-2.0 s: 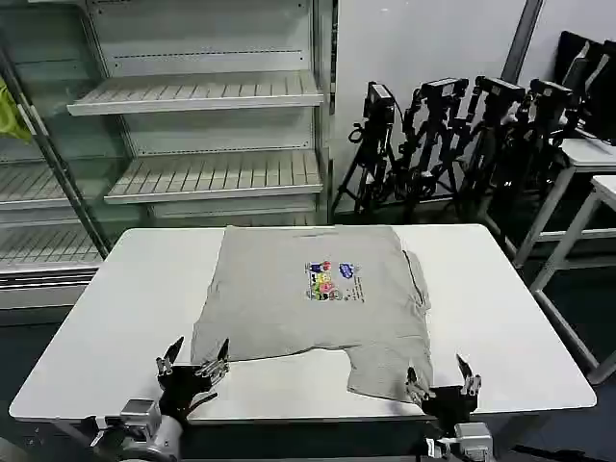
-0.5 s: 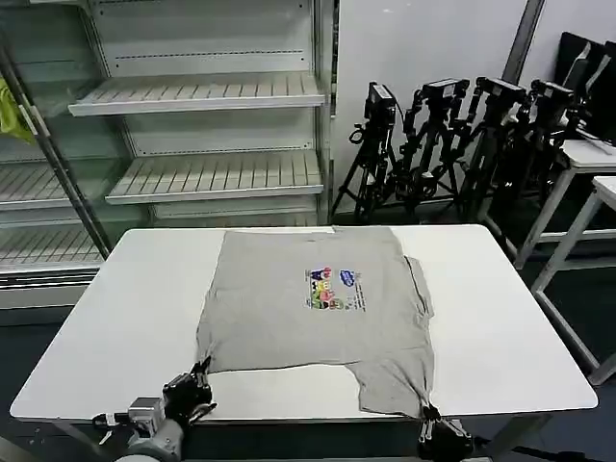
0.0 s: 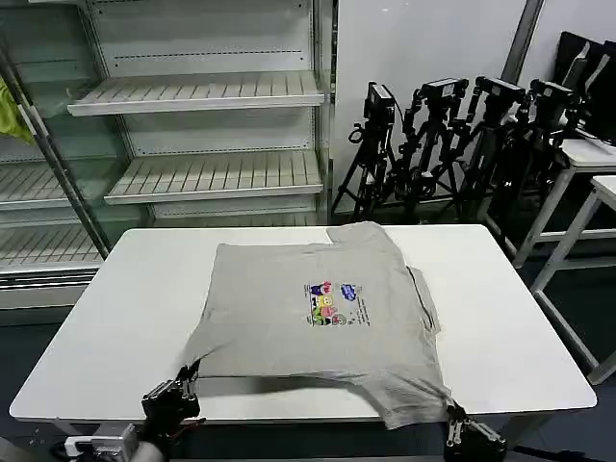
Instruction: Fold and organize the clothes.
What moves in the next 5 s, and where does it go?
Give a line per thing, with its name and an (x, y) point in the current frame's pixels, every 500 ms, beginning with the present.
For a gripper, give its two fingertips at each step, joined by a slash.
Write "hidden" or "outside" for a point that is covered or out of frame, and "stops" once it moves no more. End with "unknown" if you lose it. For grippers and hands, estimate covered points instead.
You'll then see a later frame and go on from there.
gray printed shirt: (322, 319) (320, 306) (322, 297) (317, 295) (316, 295) (315, 295) (315, 296) (317, 300) (320, 307) (325, 329) (325, 341)
robot's left gripper: (192, 357)/(194, 357) (192, 342)/(195, 343) (203, 324)/(206, 324) (202, 308)/(210, 310) (192, 301)/(226, 308) (188, 315)/(223, 321) (207, 329)/(209, 329) (209, 336)/(211, 336) (207, 342)/(210, 343) (201, 368)/(204, 369) (172, 373)/(213, 380)
robot's right gripper: (457, 383)/(457, 383) (461, 331)/(461, 331) (440, 299)/(440, 299) (417, 290)/(417, 290) (393, 298)/(426, 293) (404, 306)/(438, 302) (412, 318)/(416, 318) (411, 321)/(411, 321) (424, 334)/(424, 334) (426, 356)/(460, 352) (438, 338)/(477, 333)

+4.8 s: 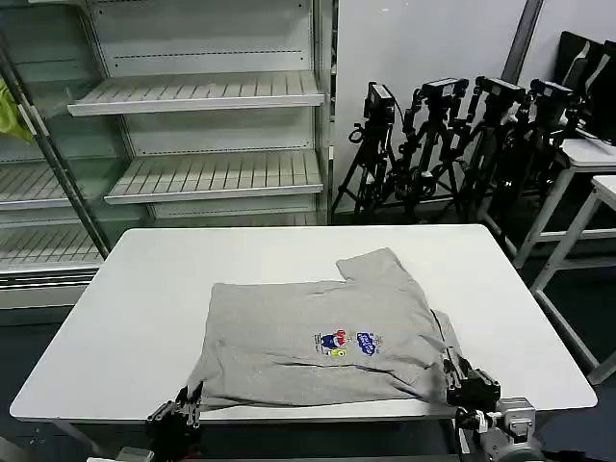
gray printed shirt: (325, 341) (324, 341) (323, 342) (322, 342) (322, 342) (320, 338) (318, 337) (317, 335) (320, 328) (322, 331) (322, 343)
robot's left gripper: (177, 377)/(217, 383) (166, 353)/(207, 360) (179, 310)/(215, 314) (201, 283)/(232, 286) (205, 283)/(234, 285) (217, 285)/(219, 285) (221, 293)/(223, 293) (223, 286)/(225, 286) (219, 273)/(221, 273) (214, 277)/(217, 278) (225, 306)/(228, 306)
robot's right gripper: (433, 349)/(471, 345) (437, 310)/(475, 307) (411, 264)/(444, 262) (392, 241)/(421, 239) (380, 247)/(408, 244) (389, 259)/(389, 259) (387, 267)/(387, 267) (390, 250)/(390, 250) (397, 231)/(397, 231) (408, 236)/(408, 236) (426, 274)/(426, 274)

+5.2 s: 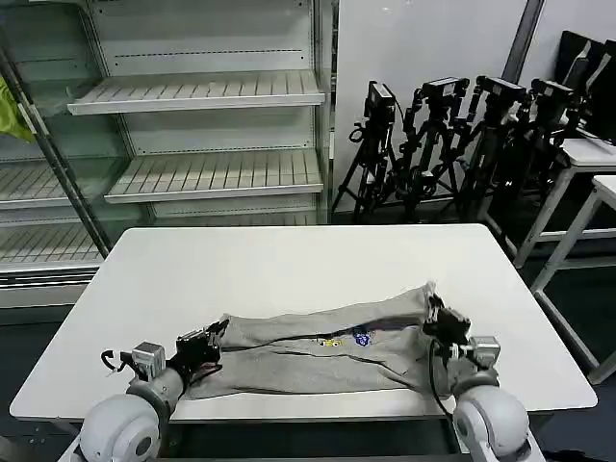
gray printed shirt: (322, 349) (327, 350) (327, 350) (327, 350) (328, 350) (315, 350) (283, 348) (251, 346) (258, 344) (274, 344) (276, 346)
robot's left gripper: (225, 317)/(227, 318) (208, 330)/(241, 337) (197, 335)/(231, 334) (196, 347)/(227, 337) (218, 350)/(220, 349) (219, 352)/(221, 351) (161, 327)/(164, 326) (116, 307)/(118, 305) (204, 296)/(204, 295) (271, 306)/(272, 304) (286, 319)/(305, 303)
robot's right gripper: (431, 295)/(431, 295) (415, 324)/(449, 323) (434, 326)/(471, 326) (438, 336)/(478, 337) (441, 337)/(481, 339) (442, 334)/(483, 337) (439, 330)/(480, 333) (435, 334)/(476, 337) (427, 345)/(466, 348) (428, 347)/(467, 350) (423, 347)/(462, 350)

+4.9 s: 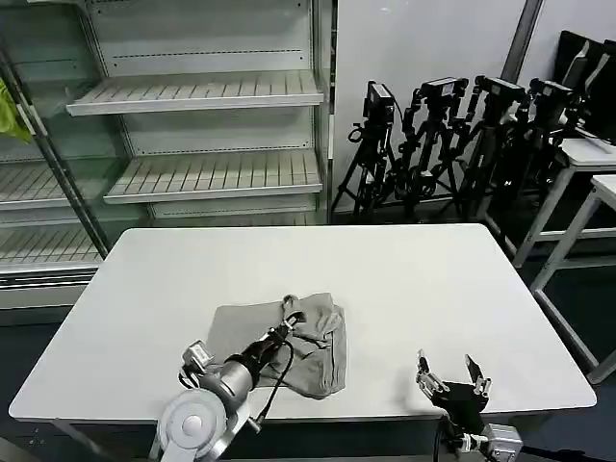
gray printed shirt: (276, 346) (276, 346) (276, 346) (276, 346) (276, 346) (281, 346) (284, 346) (271, 345) (159, 323) (131, 299) (191, 301)
robot's left gripper: (284, 321)/(301, 304) (271, 314)/(293, 300) (200, 331)/(225, 318) (198, 343)/(220, 328) (214, 338)/(234, 324) (238, 330)/(239, 329) (241, 327)/(242, 326) (231, 324)/(232, 323) (140, 297)/(142, 297) (106, 269)/(109, 269) (225, 304)/(227, 305)
robot's right gripper: (424, 347)/(462, 350) (416, 345)/(454, 348) (410, 346)/(447, 348) (413, 349)/(451, 351) (417, 349)/(455, 351) (420, 348)/(458, 350) (420, 347)/(459, 349) (422, 344)/(461, 346) (413, 334)/(451, 336) (400, 329)/(436, 330) (408, 338)/(445, 340)

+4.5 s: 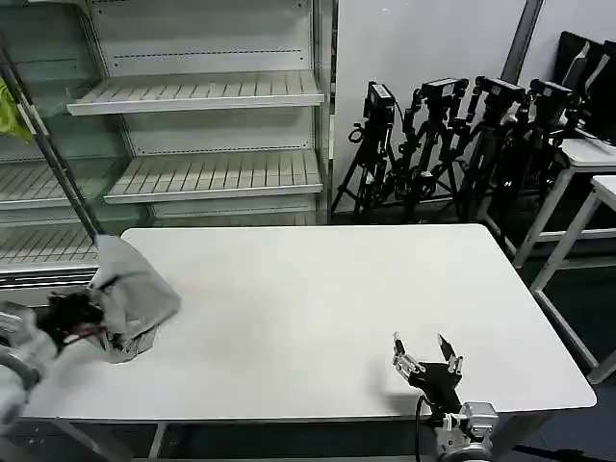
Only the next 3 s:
gray printed shirt: (131, 299) (191, 301) (251, 303) (299, 305) stops
robot's left gripper: (106, 269)/(109, 269) (225, 304)/(227, 305) (306, 294)/(336, 304) (330, 269)/(361, 275) (259, 251)/(294, 254) (187, 285)/(229, 288) (176, 301)/(221, 305)
robot's right gripper: (400, 329)/(436, 330) (408, 338)/(445, 340) (414, 344)/(452, 345) (420, 338)/(459, 339) (421, 325)/(463, 324) (423, 318)/(466, 315) (423, 317)/(467, 314)

